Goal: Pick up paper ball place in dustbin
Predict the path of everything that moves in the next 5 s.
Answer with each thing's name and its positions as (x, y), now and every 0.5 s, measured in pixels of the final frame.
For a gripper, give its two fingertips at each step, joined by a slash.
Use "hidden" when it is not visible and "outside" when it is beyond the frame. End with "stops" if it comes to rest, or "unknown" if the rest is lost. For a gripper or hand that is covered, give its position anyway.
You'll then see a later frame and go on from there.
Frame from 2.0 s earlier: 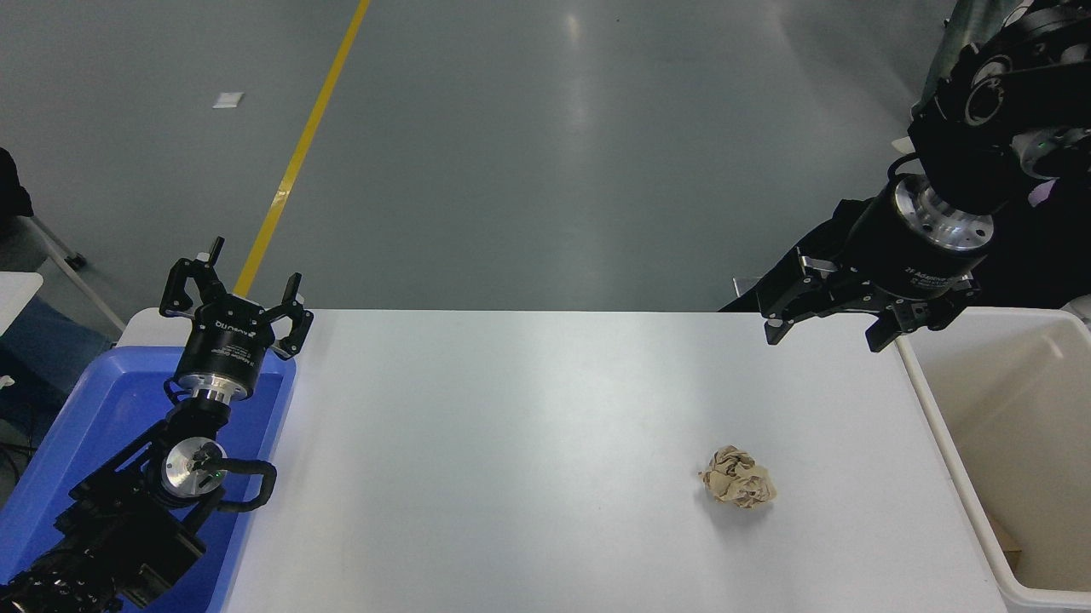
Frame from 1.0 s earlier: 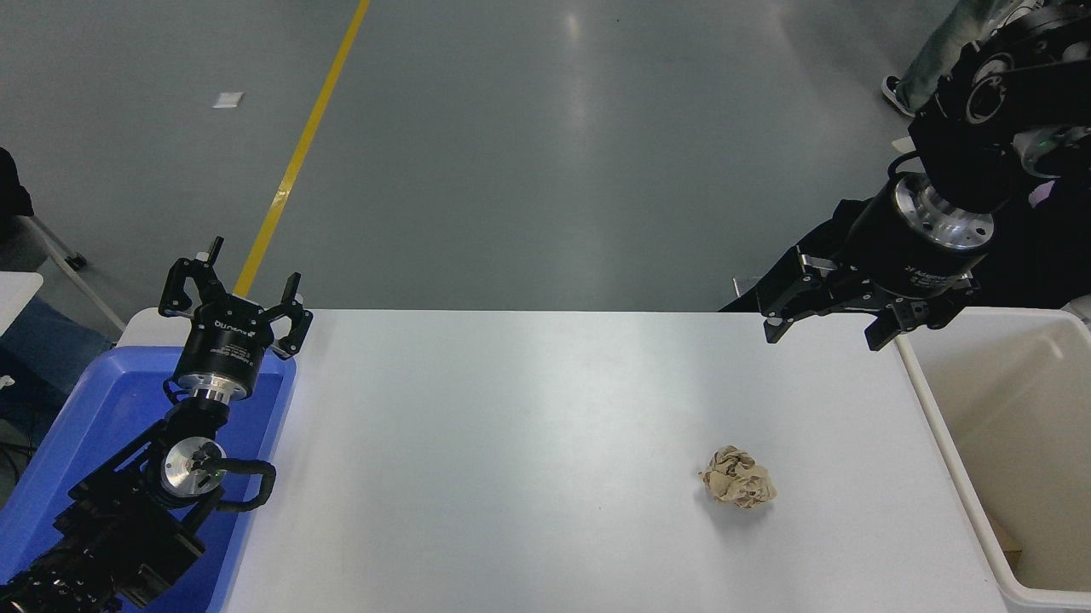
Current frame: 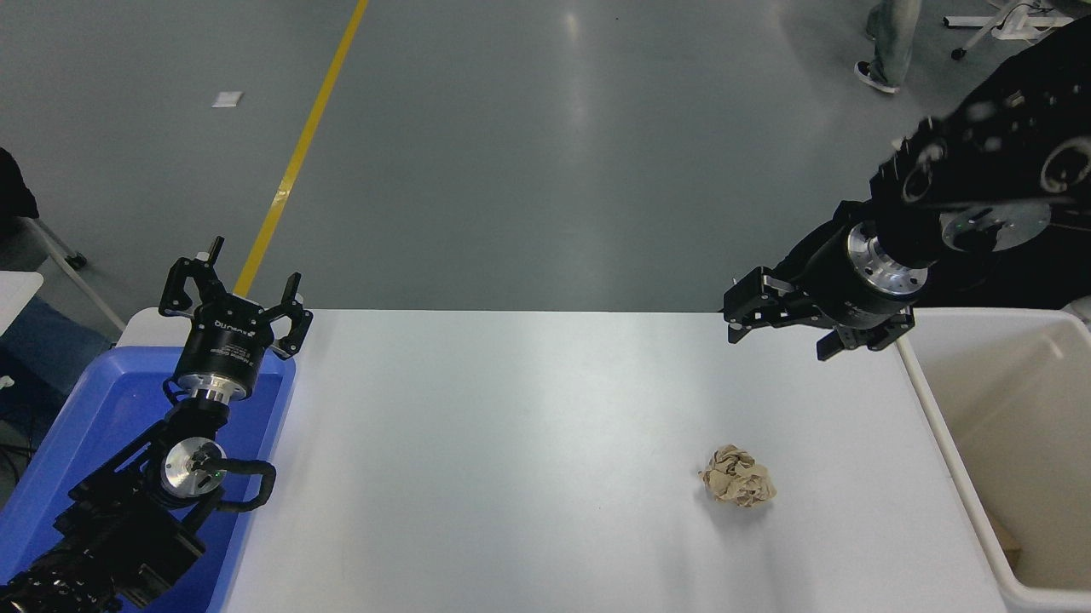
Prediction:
crumpled brown paper ball: (738, 477) (738, 477) (738, 477) (738, 477) (739, 481) (744, 490) (747, 496) (750, 497) (765, 499) (809, 357) (858, 228)
robot's right gripper: (735, 331)/(816, 348) (715, 404)/(786, 406) (705, 443)/(772, 442) (704, 461)/(771, 462) (711, 471)/(762, 472) (740, 483)/(740, 483) (742, 488)/(742, 488) (745, 487)/(745, 487) (769, 485)/(769, 485) (801, 328)/(801, 328) (839, 206)/(839, 206)

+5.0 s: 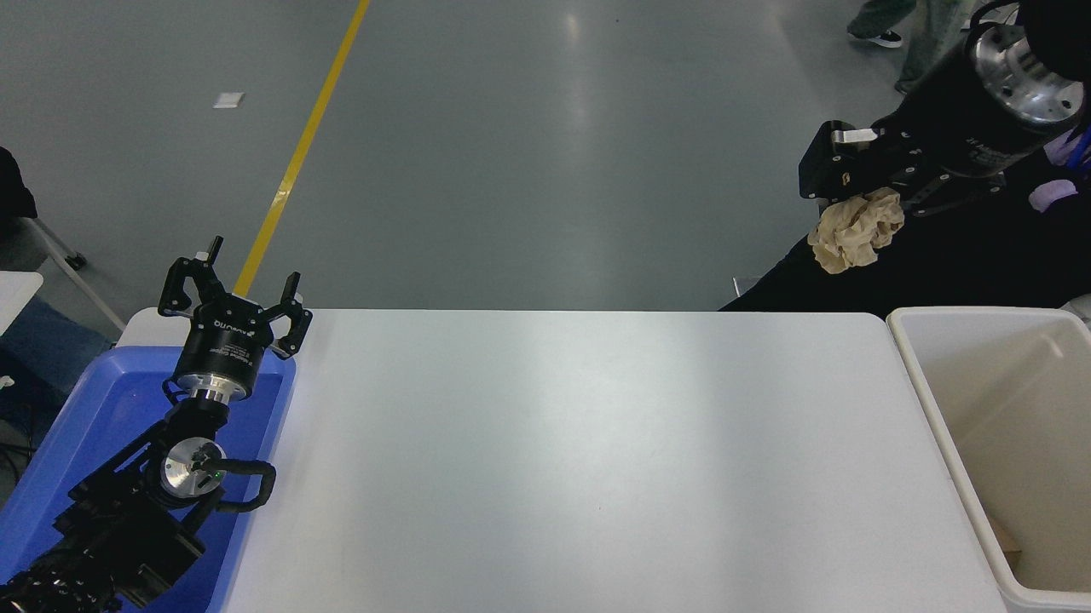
crumpled brown paper ball: (856, 228) (948, 225) hidden hidden (1063, 418) (1061, 433) (1062, 434) hidden hidden hidden hidden
robot's right gripper: (838, 206)/(838, 206) (990, 230)/(990, 230) outside outside (1080, 406)/(1080, 406) (1082, 417)/(1082, 417) (1059, 397)/outside (1063, 394)/outside (1065, 392)/outside (1054, 382)/outside (1011, 352)/outside

